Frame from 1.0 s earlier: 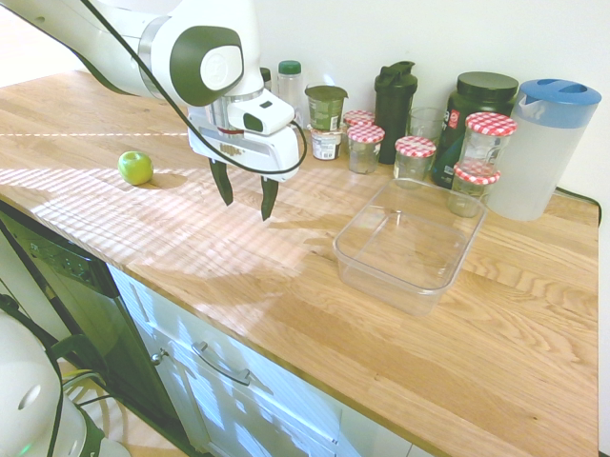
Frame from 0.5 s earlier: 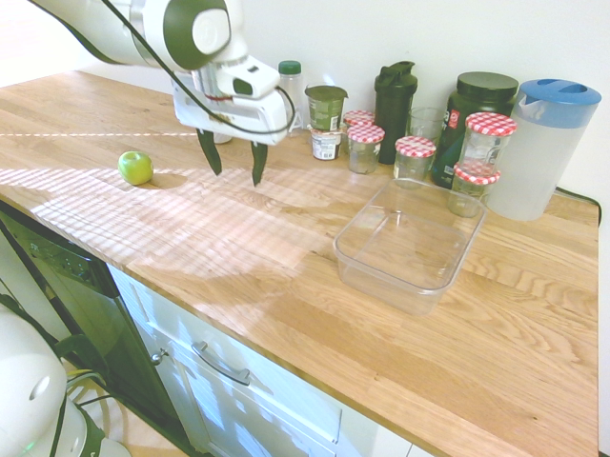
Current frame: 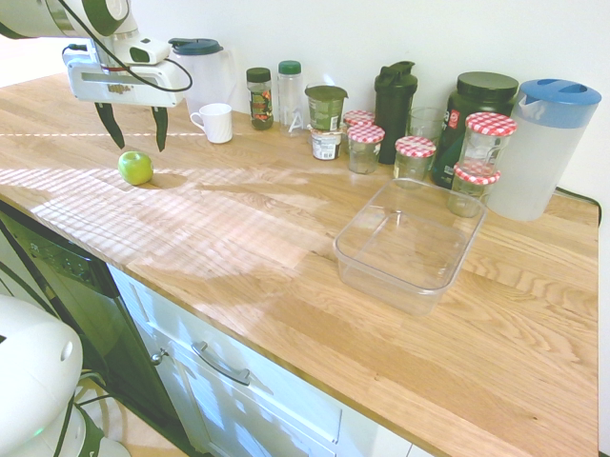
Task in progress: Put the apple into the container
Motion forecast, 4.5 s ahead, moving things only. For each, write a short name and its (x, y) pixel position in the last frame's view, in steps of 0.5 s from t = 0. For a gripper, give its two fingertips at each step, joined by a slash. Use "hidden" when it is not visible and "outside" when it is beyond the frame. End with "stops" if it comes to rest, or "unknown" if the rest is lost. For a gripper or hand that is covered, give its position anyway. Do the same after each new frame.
green apple: (135, 169) (135, 168) (134, 167) (135, 170) (139, 171) (158, 144) (252, 115) (368, 167) (404, 214) (402, 228)
gripper: (161, 147)/(124, 144) (143, 154)/(106, 154) (154, 167)/(119, 168) (158, 169)/(124, 170) (158, 168)/(126, 170) (157, 143)/(127, 142) (274, 108)/(241, 103) (405, 177)/(363, 164) (423, 224)/(385, 211) (421, 238)/(385, 224)

